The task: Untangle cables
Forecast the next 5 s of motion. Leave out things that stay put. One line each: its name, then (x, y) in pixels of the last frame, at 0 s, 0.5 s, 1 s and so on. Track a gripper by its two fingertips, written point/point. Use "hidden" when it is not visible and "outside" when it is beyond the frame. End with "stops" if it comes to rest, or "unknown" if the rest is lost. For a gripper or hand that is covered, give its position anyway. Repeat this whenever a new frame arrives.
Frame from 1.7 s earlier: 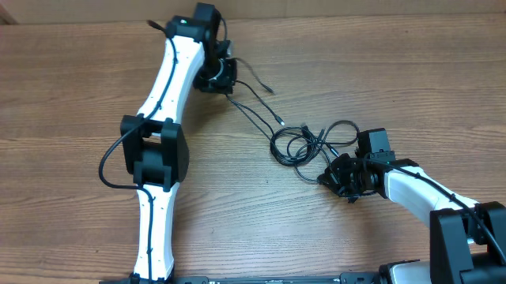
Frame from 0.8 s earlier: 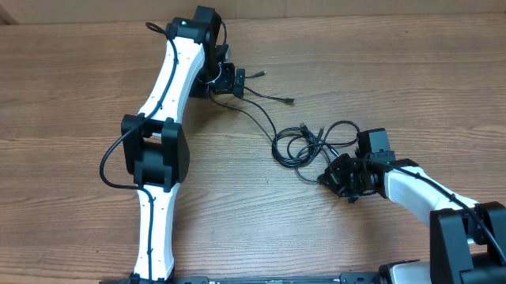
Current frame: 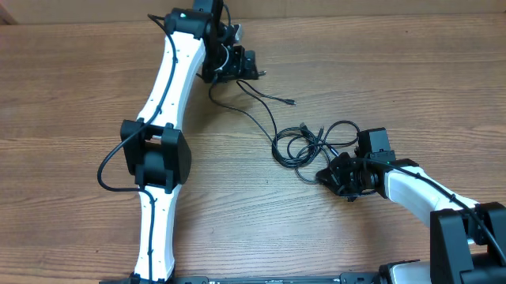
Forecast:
tangled black cables: (292, 133) (294, 135) (294, 136) (291, 133) (290, 133) (290, 133) (290, 133) (290, 133) (291, 132) (293, 131) (285, 122)
robot's left gripper: (231, 80)/(259, 77) (257, 81)/(275, 82) (228, 106)/(242, 108) (213, 69)/(242, 71) (276, 64)/(306, 77) (328, 108)/(351, 129) (352, 132)/(364, 147) (350, 138)/(360, 151) (345, 148)/(345, 149) (348, 136)/(348, 136) (307, 93)/(307, 93)
robot's right gripper: (319, 177)/(322, 181) (311, 161)/(323, 182) (309, 155)/(325, 182) (316, 149)/(332, 176) (380, 147)/(388, 182) (409, 166)/(418, 203) stops

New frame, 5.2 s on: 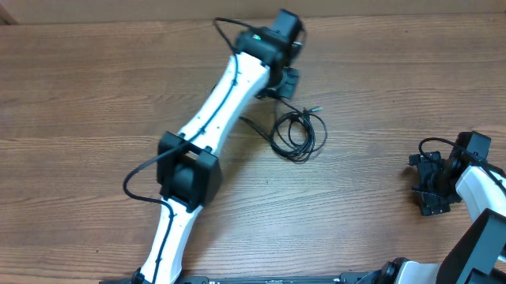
tangled black cables: (280, 118) (281, 118) (281, 118) (281, 118) (281, 118) (281, 118) (281, 118) (280, 118) (273, 113) (264, 113) (260, 118)
robot's left gripper: (279, 92)/(279, 92) (290, 83)/(290, 83) (285, 94)/(285, 94) (287, 71)/(316, 84) (303, 87)/(317, 90) (303, 95)/(315, 97) (307, 94)/(310, 95) (305, 92)/(305, 92) (303, 52)/(303, 52) (283, 67)/(283, 67) (300, 79)/(300, 80)
robot's right gripper: (410, 167)/(420, 203) (410, 167)/(420, 203) (417, 157)/(425, 193) (401, 149)/(406, 184) (396, 150)/(400, 185) (396, 150)/(400, 185) (396, 150)/(400, 185) (396, 150)/(400, 185) (398, 143)/(401, 179) (352, 147)/(363, 171) (308, 139)/(319, 159)

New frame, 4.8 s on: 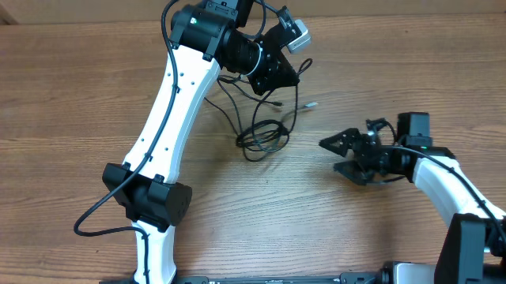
tangled black cables: (259, 118) (260, 119) (261, 119) (261, 120) (263, 123) (254, 127) (252, 133) (249, 139) stops
robot's left gripper: (297, 79)/(297, 80) (301, 81)/(301, 81) (297, 83)/(297, 83) (302, 87)/(302, 87) (284, 79)/(284, 79) (281, 90)/(281, 91) (259, 92)/(259, 92) (236, 105)/(244, 106) (220, 82)/(247, 84) (251, 107)/(279, 115) (249, 145)/(279, 154)
robot's right gripper: (318, 144)/(330, 164) (297, 137)/(305, 150) (292, 132)/(305, 141) (299, 126)/(302, 127) (319, 140)/(319, 140) (320, 97)/(320, 97) (283, 96)/(285, 96) (270, 125)/(288, 127) (305, 124)/(332, 142) (358, 131)/(381, 158) (366, 132)/(387, 160)

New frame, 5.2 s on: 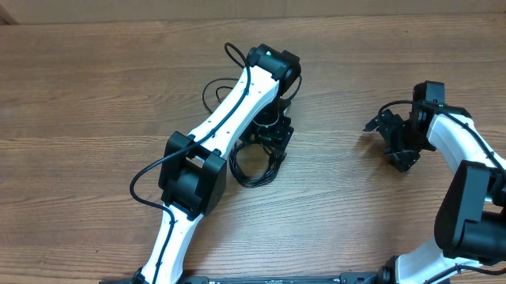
tangled black cables: (248, 141) (250, 141) (244, 132) (241, 129) (239, 129) (238, 129) (239, 128) (245, 127) (252, 126) (262, 128) (270, 130)
robot's left gripper: (251, 146)/(278, 154) (277, 131)/(278, 131) (254, 88)/(254, 88) (209, 87)/(241, 72) (238, 97)/(238, 97) (258, 128)/(258, 128) (235, 129)/(247, 132) (240, 131)/(253, 137) (252, 136)/(252, 136) (265, 133)/(265, 133) (274, 134)/(274, 134)
robot's right gripper: (366, 132)/(387, 160) (366, 132)/(387, 160) (366, 132)/(388, 160) (366, 132)/(388, 160) (366, 132)/(388, 160) (366, 132)/(388, 160) (366, 132)/(388, 160) (366, 132)/(388, 160) (366, 132)/(388, 160) (345, 130)/(363, 151) (308, 132)/(325, 146)

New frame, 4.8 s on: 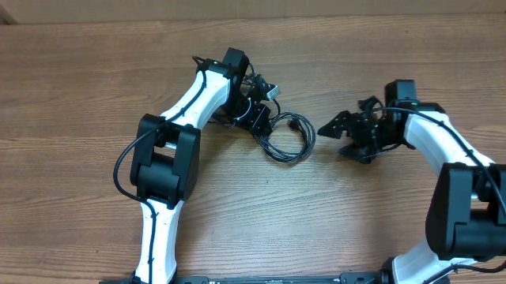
tangled black cables: (269, 129) (272, 131) (275, 134) (274, 135) (273, 133) (273, 128) (277, 123) (284, 125) (286, 129) stops
robot's left gripper: (271, 132)/(271, 132) (279, 135)/(280, 135) (281, 136)/(281, 136) (281, 135)/(281, 135) (281, 131)/(281, 131) (280, 129)/(280, 129) (276, 126)/(277, 126) (283, 125)/(284, 125) (292, 128)/(292, 128) stops
robot's right gripper: (318, 134)/(336, 151) (299, 135)/(316, 145) (298, 137)/(318, 147) (281, 146)/(291, 152) (279, 147)/(282, 148) (291, 152)/(317, 161) (306, 141)/(328, 150) (297, 130)/(306, 132) (304, 121)/(318, 117) (309, 122)/(321, 118) (308, 125)/(321, 121)

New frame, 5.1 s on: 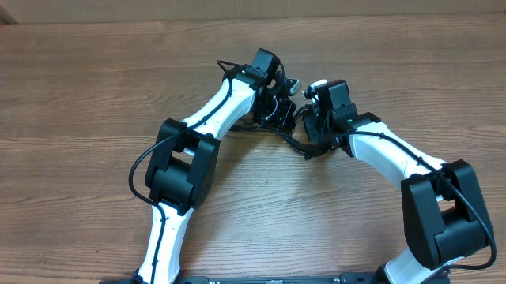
robot's right gripper: (307, 122)/(320, 117) (310, 126)/(323, 121) (310, 127)/(326, 122) (316, 134)/(318, 134) (317, 138)/(317, 138) (316, 143)/(316, 143) (315, 153)/(315, 153) (326, 140)/(326, 140) (338, 150)/(338, 150) (331, 158)/(346, 170) (335, 152)/(337, 154)

